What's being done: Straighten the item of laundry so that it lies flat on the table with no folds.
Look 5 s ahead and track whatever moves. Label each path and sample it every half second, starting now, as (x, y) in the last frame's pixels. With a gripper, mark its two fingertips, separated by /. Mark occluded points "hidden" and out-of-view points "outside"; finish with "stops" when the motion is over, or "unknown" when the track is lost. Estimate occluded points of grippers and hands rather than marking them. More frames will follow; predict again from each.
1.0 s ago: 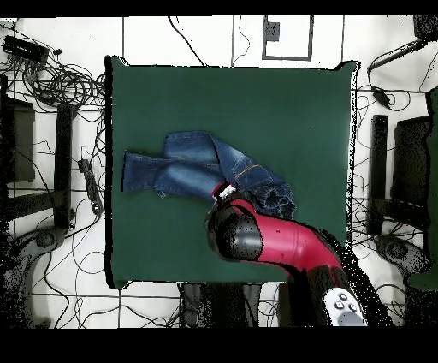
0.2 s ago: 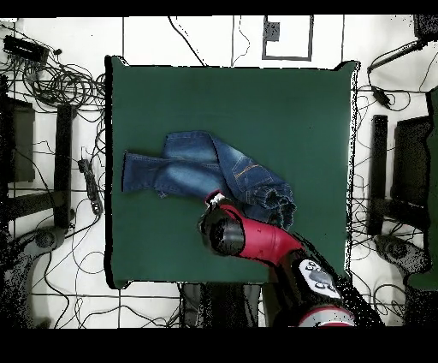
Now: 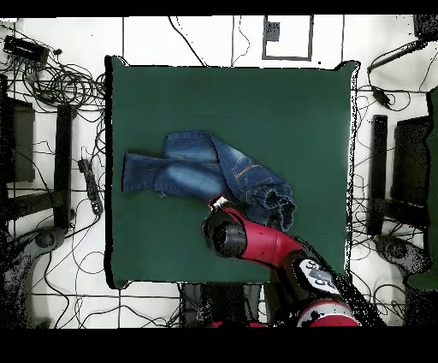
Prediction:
blue denim jeans: (211, 176) (211, 176) (213, 176) (218, 173) (221, 170) (222, 169) (222, 169) (221, 169) (220, 168) (222, 163) (224, 160)
gripper: (224, 199)/(232, 209) (233, 202)/(240, 213) (244, 199)/(251, 209) (257, 187)/(264, 197) (263, 181)/(269, 192) (257, 176)/(262, 187) (248, 178)/(251, 190) (247, 177)/(251, 189) (249, 171)/(257, 181) (263, 157)/(271, 167) (270, 141)/(278, 151)

